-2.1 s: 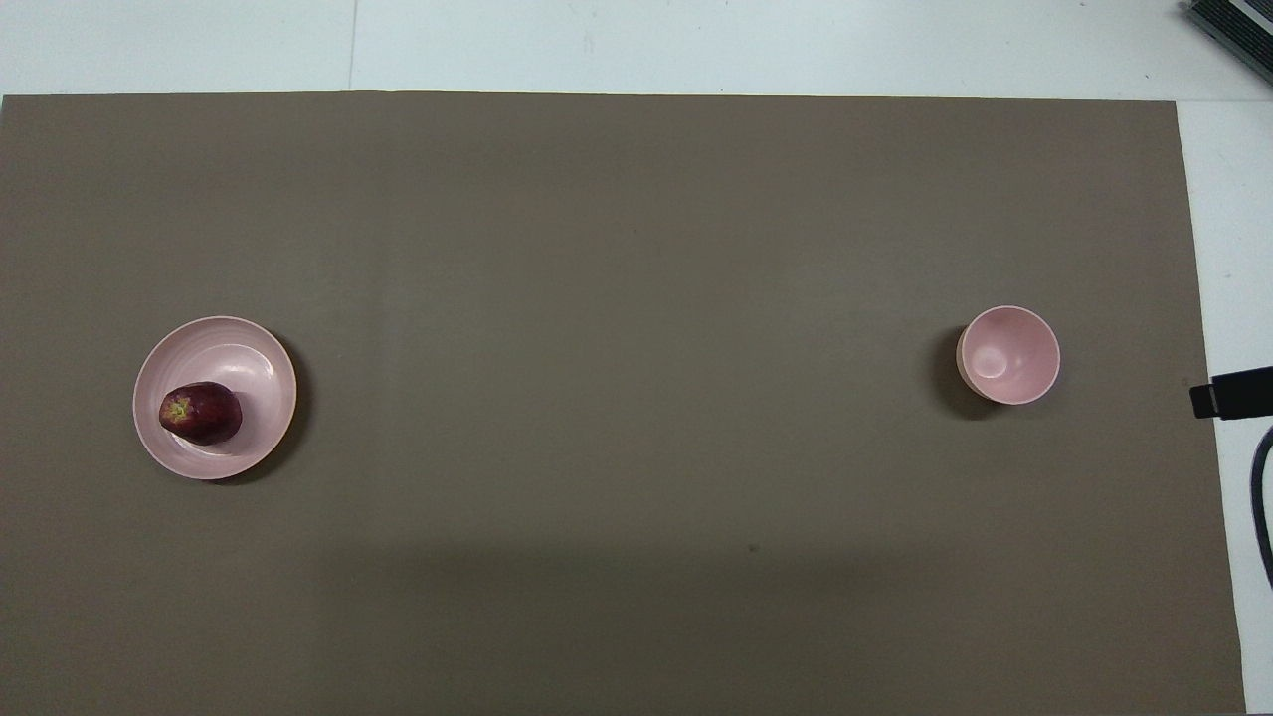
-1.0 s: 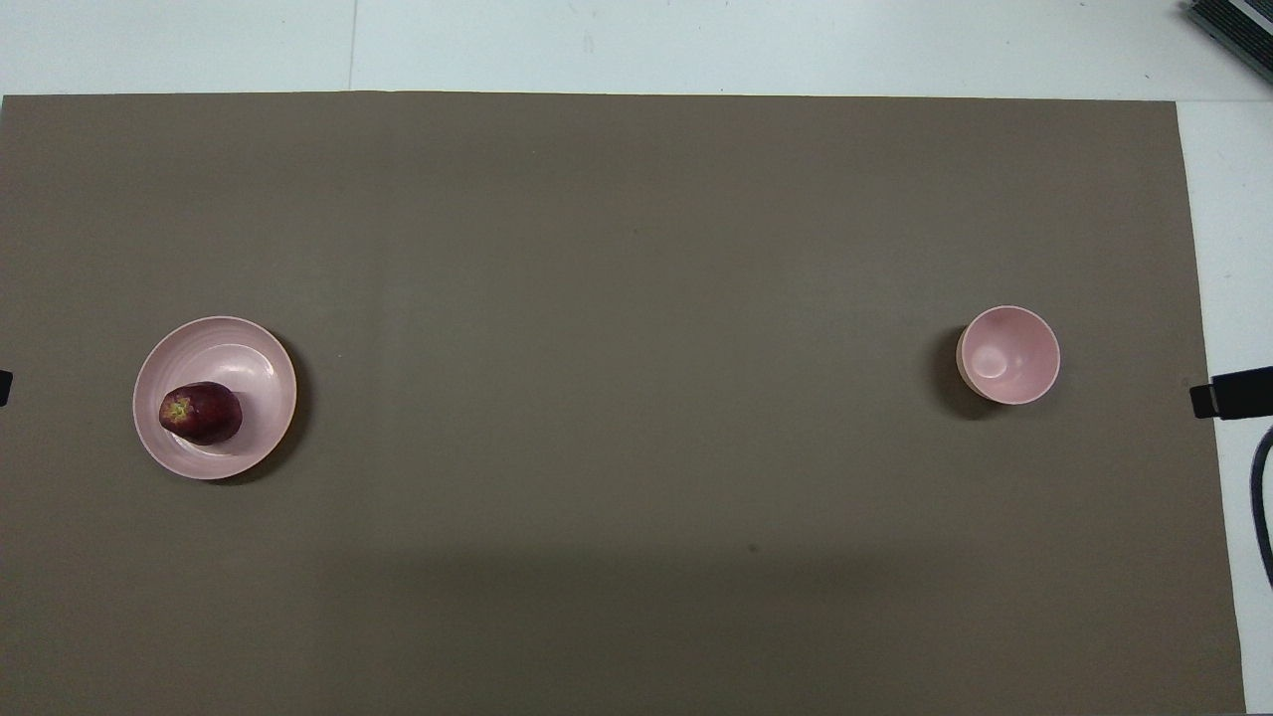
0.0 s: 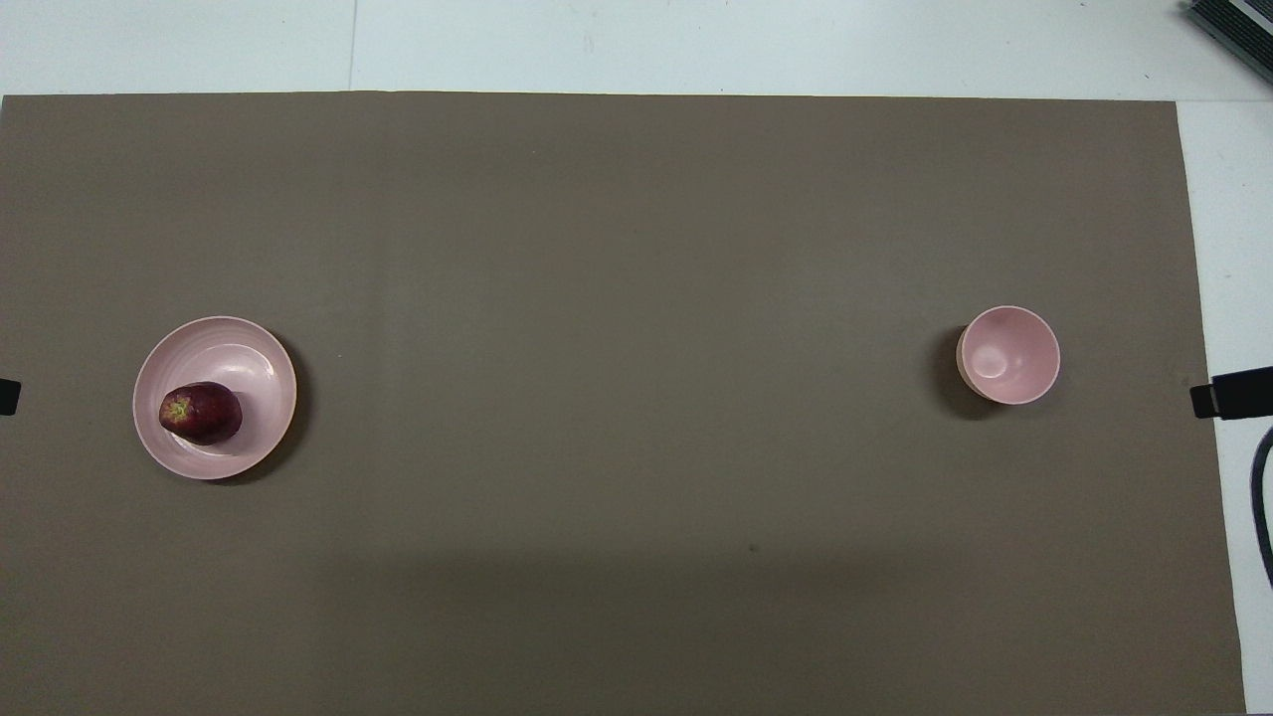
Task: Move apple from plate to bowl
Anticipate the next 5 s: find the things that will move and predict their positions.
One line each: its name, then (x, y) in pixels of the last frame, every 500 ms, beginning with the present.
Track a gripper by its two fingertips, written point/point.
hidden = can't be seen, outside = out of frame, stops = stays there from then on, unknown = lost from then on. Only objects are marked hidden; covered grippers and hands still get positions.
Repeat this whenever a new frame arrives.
dark red apple: (201, 412) (201, 412) (201, 412) (201, 412) (201, 412) (201, 412) (201, 412) (197, 414) (228, 405) (346, 397) (494, 378)
robot's left gripper: (2, 397)/outside (6, 399)/outside (80, 379)/outside (142, 385)/(47, 376) (185, 400)/(103, 389) (221, 399)/(146, 389) (229, 410)/(157, 401) (224, 410)/(165, 402) (232, 400)/(172, 392) (379, 388)/(324, 388) (521, 359)/(477, 375)
robot's right gripper: outside/(1205, 403) outside/(1204, 403) outside/(1204, 403) outside/(1204, 403) outside/(1205, 403) outside/(1205, 403) outside/(1205, 403) outside/(1205, 403) outside/(1204, 410) (1223, 411)/(1119, 414) (1050, 414)/(960, 393)

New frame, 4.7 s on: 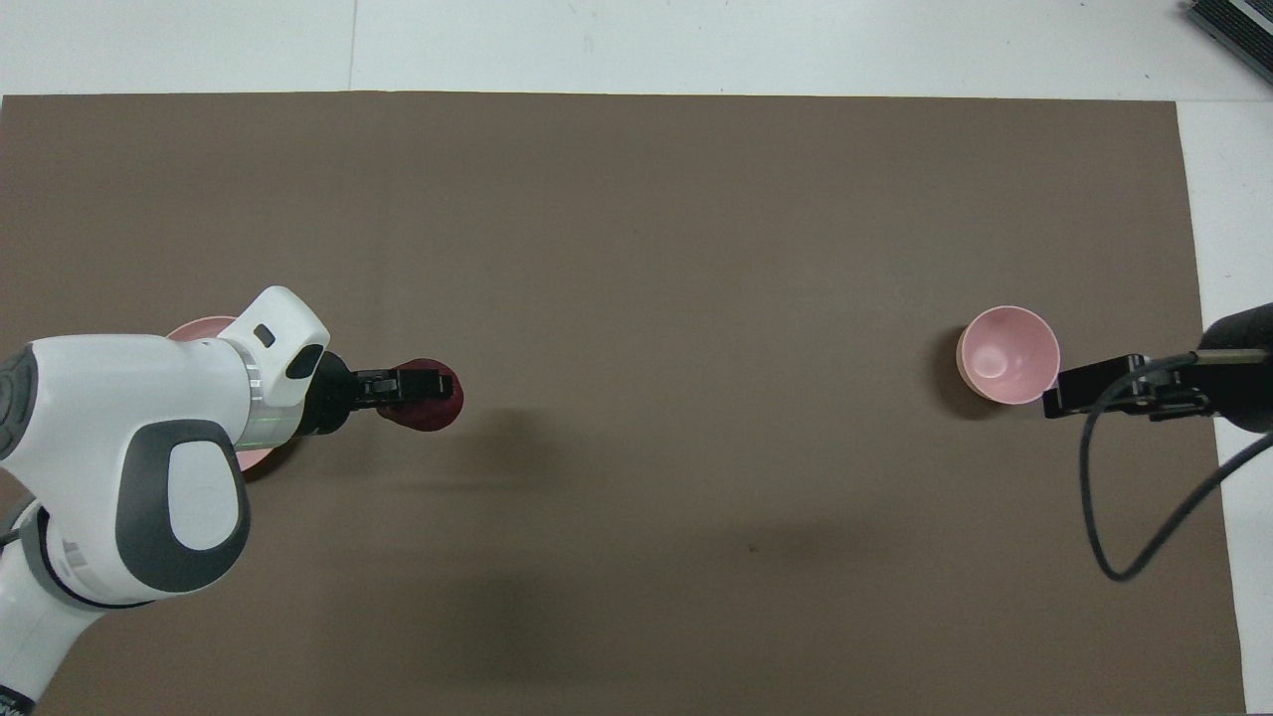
dark red apple: (420, 394) (546, 369) (625, 366) (696, 365) (721, 367) (721, 363) (720, 362) (720, 362) (720, 363) (722, 363) (735, 363)
robot's left gripper: (449, 382)/(398, 389) (571, 348)/(530, 368) (659, 337)/(621, 365) (714, 340)/(670, 365) (740, 343)/(692, 367) stops
robot's right gripper: (1146, 408)/(1048, 405) (993, 424)/(912, 383) (908, 420)/(848, 348) (840, 390)/(798, 304) (807, 378)/(770, 287) (772, 393)/(732, 301) (757, 401)/(715, 311) (745, 408)/(701, 319) (735, 402)/(698, 327) stops

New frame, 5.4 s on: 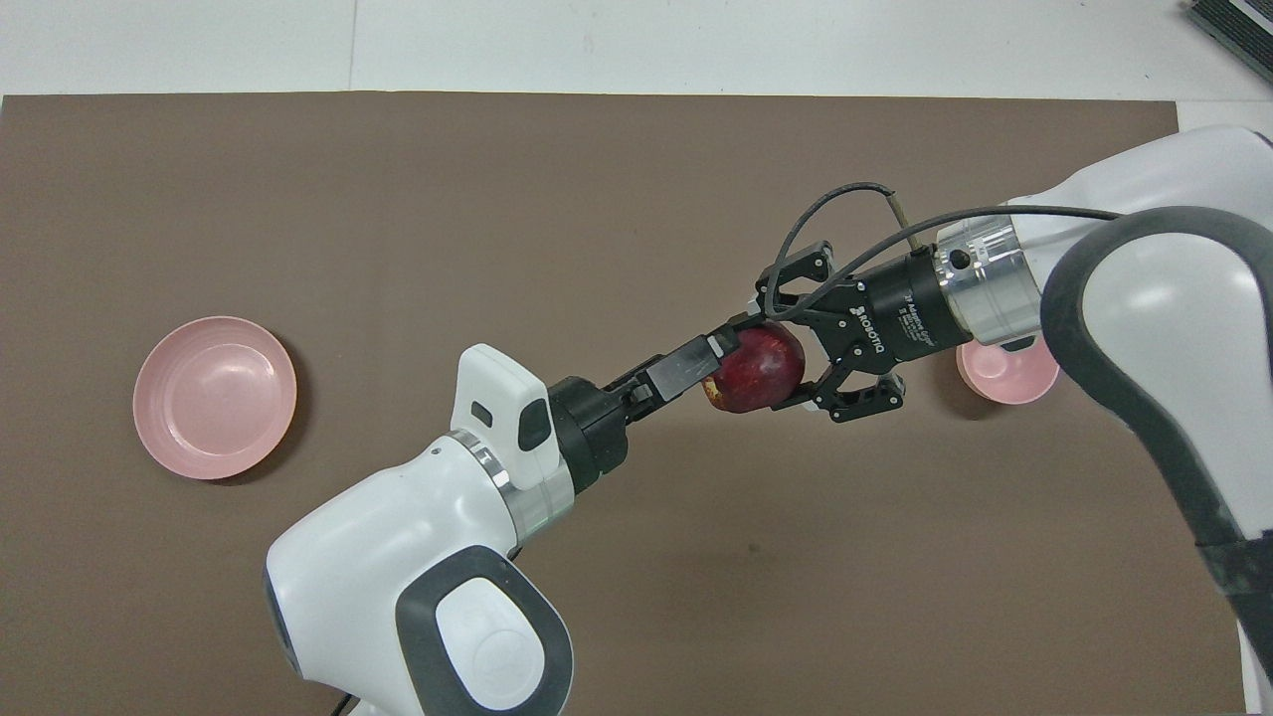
dark red apple: (754, 366) (844, 361) (925, 354) (980, 341) (1017, 338) (1026, 344) (1028, 350) (1019, 353) (1012, 354) stops
robot's left gripper: (728, 332)/(672, 364) (659, 303)/(608, 337) (592, 294)/(538, 321) (485, 321)/(421, 330) (348, 321)/(268, 319) (170, 339)/(56, 330) (85, 393)/outside (63, 395)/outside (48, 394)/outside (42, 394)/outside (29, 393)/outside
robot's right gripper: (768, 398)/(729, 331) (869, 382)/(824, 328) (950, 356)/(891, 325) (1028, 324)/(963, 318) (1052, 325)/(991, 324) (1053, 329)/(994, 331) (1058, 339)/(999, 340) (1049, 344)/(992, 345) (1043, 347)/(986, 348) stops

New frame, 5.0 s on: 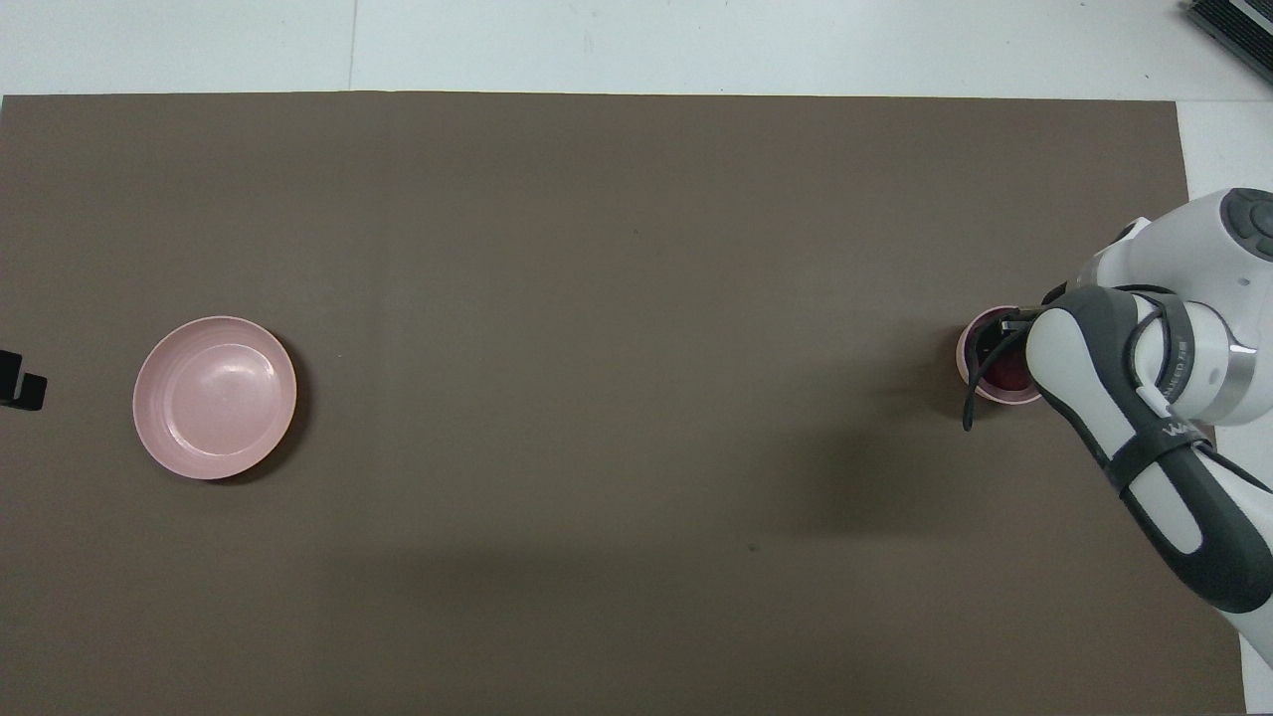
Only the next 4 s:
robot's right gripper: (1038, 347)/(981, 348) (1039, 347)/(981, 348) (1047, 345)/(977, 347) (1056, 335)/(985, 337) (1102, 322)/(1022, 325) (1174, 322)/(1080, 317) outside/(1170, 321) outside/(1218, 345) outside/(1225, 374)

